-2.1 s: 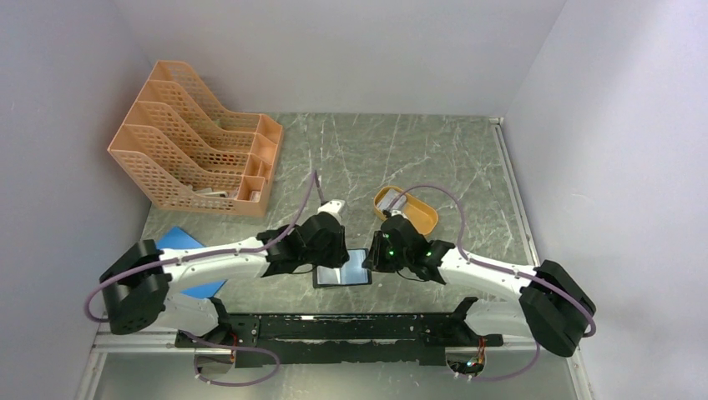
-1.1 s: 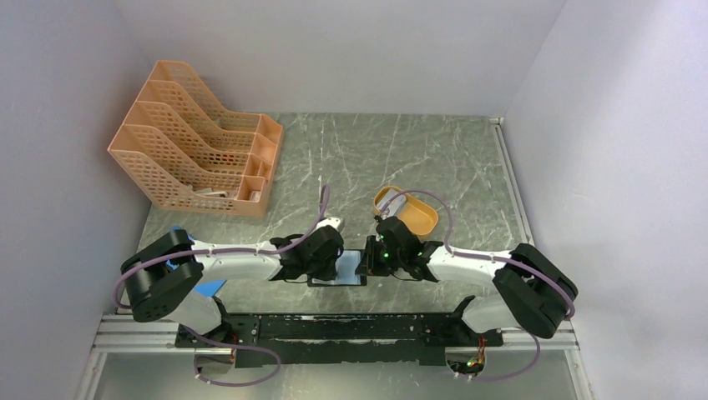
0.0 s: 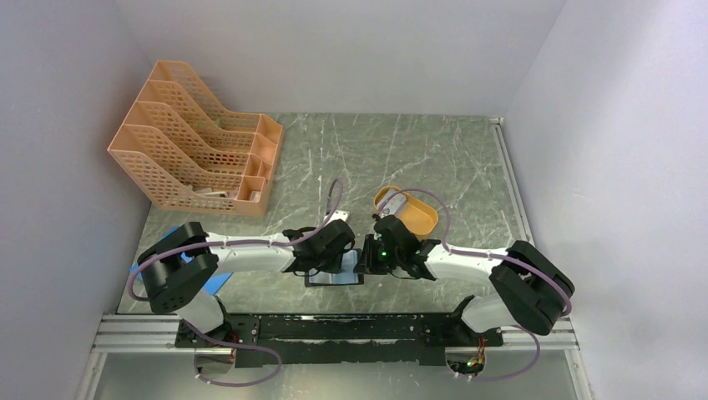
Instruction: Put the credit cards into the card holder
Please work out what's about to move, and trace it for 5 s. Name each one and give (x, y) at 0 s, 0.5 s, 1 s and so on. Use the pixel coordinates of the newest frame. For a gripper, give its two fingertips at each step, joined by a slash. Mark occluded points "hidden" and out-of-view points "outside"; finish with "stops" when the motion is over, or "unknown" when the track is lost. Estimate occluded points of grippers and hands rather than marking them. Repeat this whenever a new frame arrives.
robot's left gripper: (333, 264)/(339, 266) (334, 264)/(335, 264) (334, 264)/(335, 264) (334, 264)/(335, 264) (334, 264)/(335, 264) (325, 264)/(336, 266) (323, 258)/(339, 261) (321, 258)/(337, 262) (312, 251)/(330, 252) (307, 255)/(314, 255) (315, 263)/(315, 263)
robot's right gripper: (355, 270)/(358, 270) (355, 266)/(359, 266) (350, 268)/(358, 268) (349, 268)/(358, 269) (347, 272)/(355, 272) (343, 272)/(349, 272) (337, 269)/(347, 269) (334, 268)/(348, 268) (325, 264)/(337, 263) (317, 266)/(322, 266) (315, 268)/(318, 267)

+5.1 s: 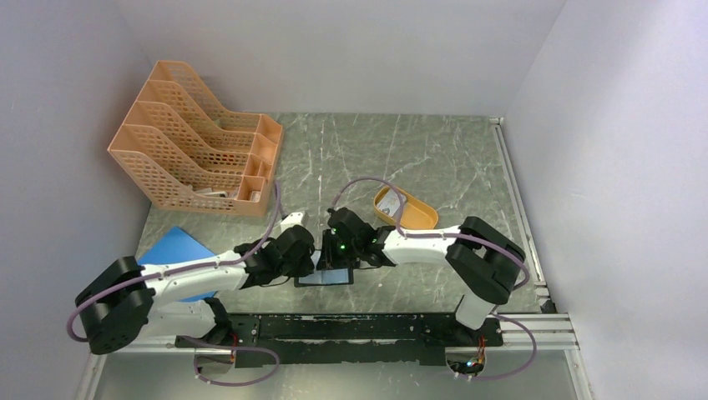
robot's left gripper: (312, 265)/(312, 265) (310, 265)/(311, 265) (303, 267)/(306, 267) (297, 229)/(310, 229) (278, 236)/(301, 238) stops
robot's right gripper: (317, 267)/(321, 267) (334, 269)/(338, 269) (351, 267)/(356, 267) (372, 193)/(389, 198) (384, 193)/(404, 208) (386, 200)/(402, 214) (391, 203)/(400, 211) (393, 205)/(405, 215) (393, 208)/(402, 217) (397, 211)/(401, 215) (399, 211)/(400, 212)

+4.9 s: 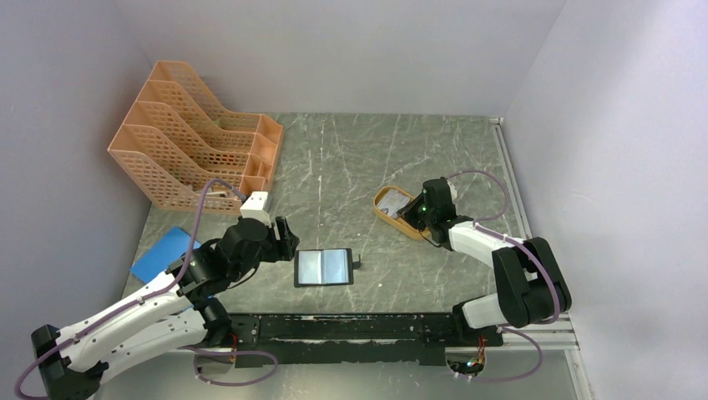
robot's right gripper: (399, 211)/(399, 212) (393, 205)/(405, 218) (392, 205)/(402, 214) (391, 199)/(404, 210) (386, 201)/(400, 211) (382, 200)/(396, 210) (385, 202)/(400, 212) (390, 205)/(401, 212) (393, 209)/(406, 221) (391, 201)/(401, 212) (398, 207)/(402, 211)

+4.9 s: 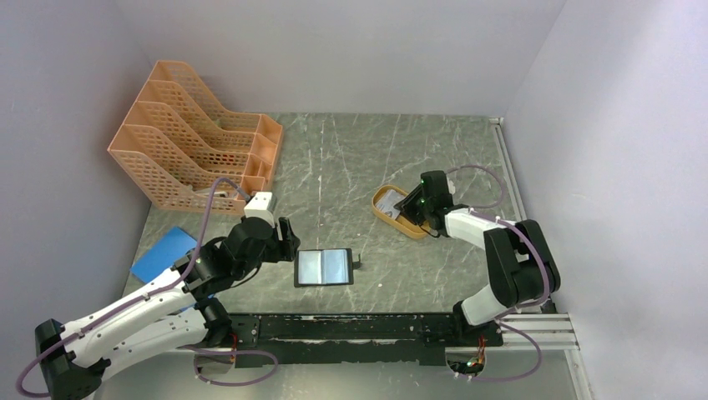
silver credit card: (391, 203) (393, 204) (393, 202) (392, 200) (376, 196) (362, 203) (350, 228) (337, 252) (329, 268) stops
robot's left gripper: (275, 238)/(298, 239) (275, 238)/(298, 240) (275, 238)/(298, 240) (275, 238)/(298, 239) (270, 234)/(293, 234) (273, 230)/(295, 230) (278, 253)/(298, 253) (278, 268)/(294, 267) (279, 274)/(292, 273) (281, 276)/(292, 275) (286, 276)/(292, 276)
robot's right gripper: (397, 206)/(401, 211) (401, 208)/(404, 211) (402, 205)/(402, 206) (402, 197)/(402, 197) (394, 184)/(394, 184) (357, 214)/(357, 214) (345, 260)/(345, 260) (336, 263)/(336, 263) (333, 265)/(333, 265) stops

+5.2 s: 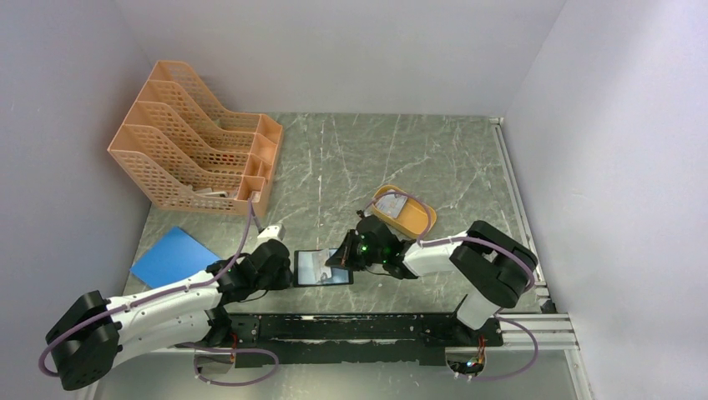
robot's left gripper: (288, 277)/(292, 276) (290, 277)/(292, 277) (291, 277)/(292, 277) (292, 278)/(293, 277) (293, 278)/(294, 278) (293, 278)/(294, 278) (291, 274)/(292, 274) (290, 257)/(298, 256) (290, 237)/(305, 239) (288, 241)/(303, 242) (281, 240)/(301, 242)
robot's right gripper: (327, 263)/(327, 263) (323, 264)/(325, 265) (318, 264)/(328, 267) (314, 268)/(324, 269) (307, 271)/(318, 272) (303, 272)/(316, 272) (306, 270)/(323, 269) (329, 227)/(347, 227) (388, 202)/(406, 207) (390, 197)/(407, 208) (391, 192)/(408, 207)

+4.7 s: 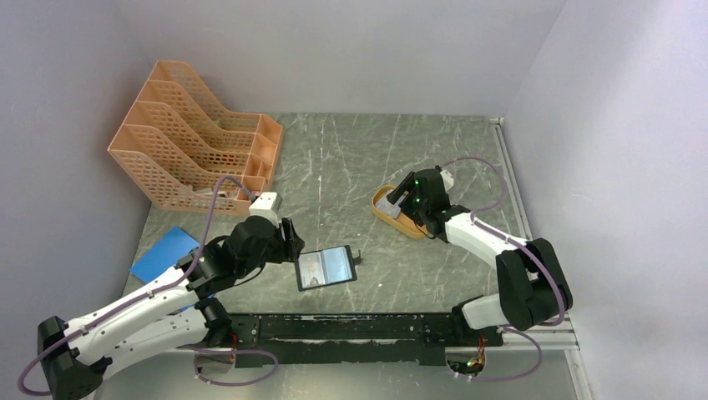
robot's right gripper: (389, 196)/(406, 210) (391, 194)/(407, 208) (391, 194)/(407, 207) (393, 196)/(407, 208) (395, 202)/(408, 214) (395, 204)/(404, 212) (399, 206)/(405, 212) (391, 204)/(402, 214) (394, 206)/(399, 211) stops

